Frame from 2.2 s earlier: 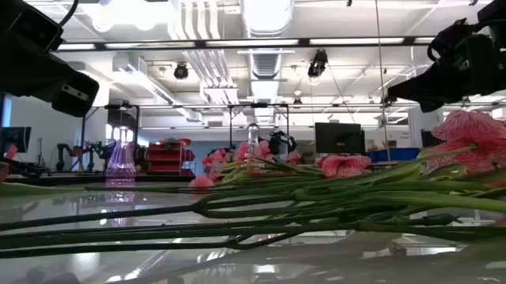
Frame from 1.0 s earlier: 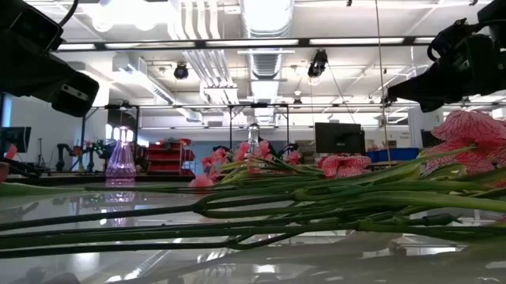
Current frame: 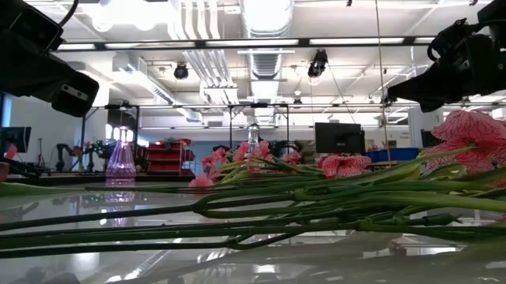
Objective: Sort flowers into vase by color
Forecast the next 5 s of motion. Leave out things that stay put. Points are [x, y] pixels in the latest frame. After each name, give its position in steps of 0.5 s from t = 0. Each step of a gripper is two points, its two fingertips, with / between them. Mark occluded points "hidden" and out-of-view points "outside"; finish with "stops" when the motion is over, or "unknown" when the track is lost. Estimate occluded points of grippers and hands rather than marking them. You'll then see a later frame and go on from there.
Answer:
robot's right gripper: [390, 101]/[390, 101] [388, 97]/[388, 97] [386, 99]/[386, 99] [414, 131]/[414, 134] [389, 152]/[386, 158] [386, 188]/[385, 189] [383, 185]/[381, 185] [382, 185]/[381, 185] [383, 185]/[381, 185] [378, 182]/[377, 183] [376, 182]/[375, 182]

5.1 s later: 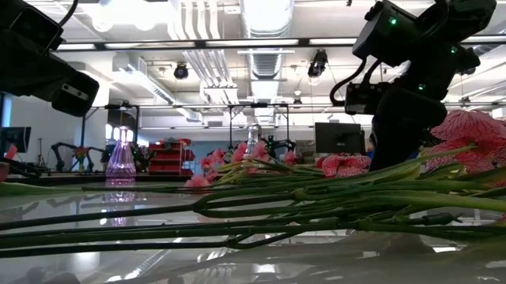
small pink flower sprig: [269, 167] [272, 164] [275, 160] [261, 114] [221, 28] [240, 47] [244, 50] [243, 66] [242, 78] [241, 89] [240, 93]
robot's left gripper: [68, 75]/[68, 75] [67, 75]/[67, 75] [67, 75]/[67, 75] [83, 75]/[83, 75] outside outside [128, 4]/[128, 4] [151, 45]/[151, 45] [145, 89]/[145, 88] [148, 106]/[146, 101] [202, 140]/[201, 138]
robot's right gripper: [373, 180]/[372, 181] [366, 182]/[366, 182] [368, 173]/[368, 174] [357, 80]/[357, 81] [253, 50]/[253, 50] [252, 76]/[252, 77] [253, 85]/[253, 85] [249, 95]/[249, 95] [243, 102]/[246, 103] [256, 90]/[263, 93] [292, 58]/[297, 66]

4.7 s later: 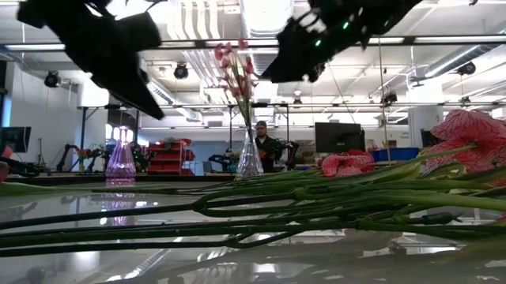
large pink flower sprig: [340, 196] [340, 196] [340, 196] [339, 196] [334, 197] [346, 157] [330, 71] [255, 14] [229, 6] [248, 14] [239, 17]
robot's left gripper: [163, 119]/[160, 115] [224, 163]/[224, 163] [248, 133]/[248, 121] [212, 111]/[192, 70] [199, 263]/outside [216, 209]/[216, 209] [282, 52]/[282, 52] outside outside outside outside
robot's right gripper: [266, 77]/[273, 81] [323, 51]/[325, 63] [387, 7]/[376, 31] outside/[434, 32] outside/[495, 10] outside outside outside outside outside outside

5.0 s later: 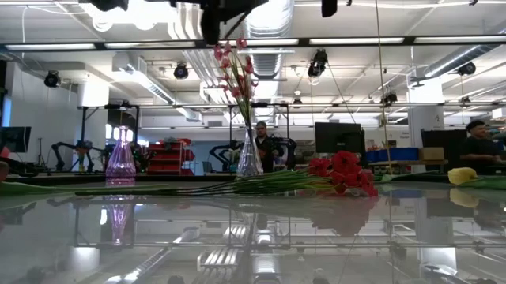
large pink flower sprig: [239, 17] [283, 35] [273, 41] [263, 60] [254, 70] stops
yellow tulip: [16, 189] [16, 189] [16, 189] [16, 189] [16, 189] [16, 189] [16, 189] [16, 189] [16, 190] [22, 186] [53, 172]
robot's left gripper: outside [180, 54]/[187, 42] [150, 108]/[157, 101] [150, 106]/[158, 99] [139, 104]/[145, 97] [81, 142]/[85, 136] outside/[3, 157] outside/[0, 194] [34, 165]/[35, 171] [19, 163]/[26, 168] outside
robot's right gripper: outside [280, 29]/[280, 29] [257, 56]/[258, 56] [251, 73]/[251, 73] [241, 85]/[242, 85] [251, 69]/[259, 76] [267, 30]/[274, 41] [284, 11]/[289, 24] [289, 10]/[293, 23] [294, 21]/[298, 32] [295, 24]/[299, 34]

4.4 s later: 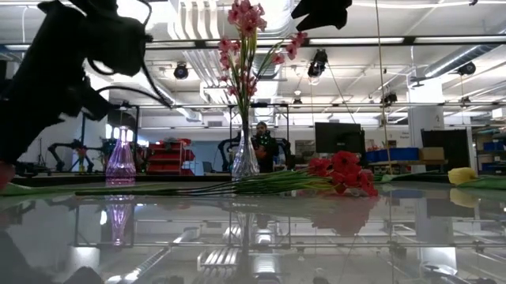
yellow tulip: [14, 189] [44, 175] [75, 162] [125, 136] [216, 89] [264, 48] [248, 37] [247, 32] [265, 23] [282, 17] [277, 31]
red tulip: [5, 175] [8, 177] [12, 179] [14, 181] stops
robot's left gripper: [2, 156]/[4, 161] [1, 181]/[6, 187] [12, 193]/[12, 194] [166, 110]/[166, 110] [237, 80]/[237, 80] [250, 35]/[250, 35] [221, 32]/[221, 32] [195, 14]/[194, 15] [121, 25]/[109, 18] [153, 70]/[155, 58] [180, 97]/[188, 88]
robot's right gripper: [294, 19]/[298, 30] [294, 24]/[299, 34] [305, 14]/[308, 25] outside/[342, 18] [338, 16]/[338, 43] [281, 23]/[290, 59] [228, 26]/[236, 49] [226, 39]/[226, 39] [246, 8]/[246, 8] outside outside

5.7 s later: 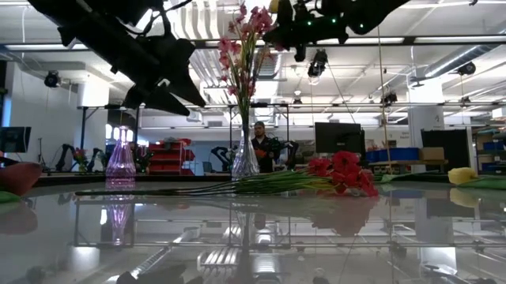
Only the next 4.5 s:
small pink flower sprig: [240, 93] [239, 93] [238, 93] [236, 94] [240, 94] [246, 95] [249, 95] stops
large pink flower sprig: [252, 71] [250, 71] [248, 71] [241, 72] [235, 72] [229, 73] [225, 73] stops
yellow tulip: [265, 46] [262, 50] [259, 54] [259, 60] [253, 62] [245, 88] [249, 92] stops
robot's left gripper: [189, 113]/[203, 105] [189, 100]/[202, 93] [183, 104]/[196, 98] [183, 90]/[195, 84] [192, 112]/[202, 109] [198, 115]/[209, 113] [184, 104]/[194, 102] [162, 109]/[170, 105] [161, 111]/[167, 103] [159, 105]/[160, 92]
robot's right gripper: [263, 41]/[264, 41] [260, 45]/[260, 45] [257, 54]/[257, 54] [257, 56]/[257, 56] [250, 55]/[250, 56] [243, 85]/[243, 85] [246, 76]/[250, 83] [284, 67]/[289, 74] [346, 87]/[356, 96] [479, 141]/[497, 138]

